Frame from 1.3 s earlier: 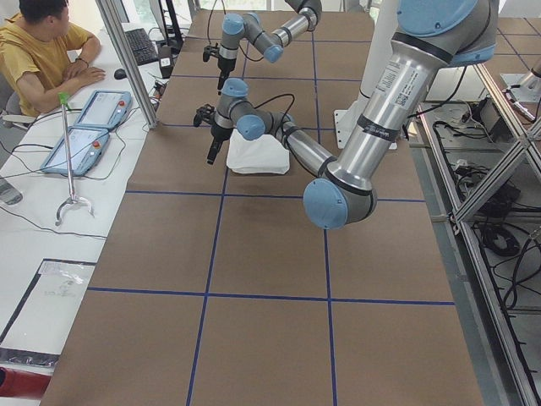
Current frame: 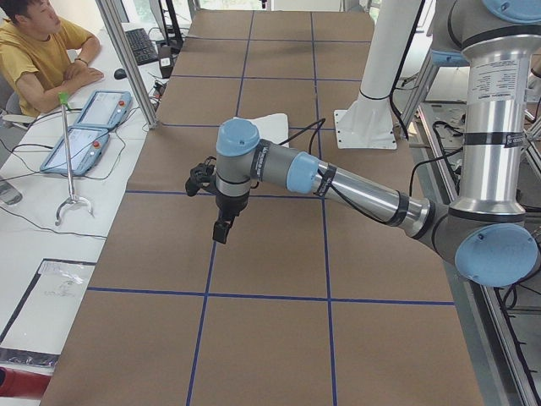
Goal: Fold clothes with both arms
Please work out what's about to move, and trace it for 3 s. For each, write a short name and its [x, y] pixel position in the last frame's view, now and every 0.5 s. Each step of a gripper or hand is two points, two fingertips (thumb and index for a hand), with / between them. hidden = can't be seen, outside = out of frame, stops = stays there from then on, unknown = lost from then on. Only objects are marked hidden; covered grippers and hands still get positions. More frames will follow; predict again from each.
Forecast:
human hand on the left: [95, 69]/[103, 74] [94, 69]/[103, 74] [94, 69]/[103, 74] [90, 67]/[99, 70] [84, 64]/[92, 64] [76, 75]/[79, 78] [68, 86]/[67, 93]
robot's left gripper: [222, 242]/[235, 217] [245, 282]/[253, 253] [264, 292]/[269, 261] stops
robot's right gripper: [264, 10]/[261, 2] [283, 8]/[281, 0] stops

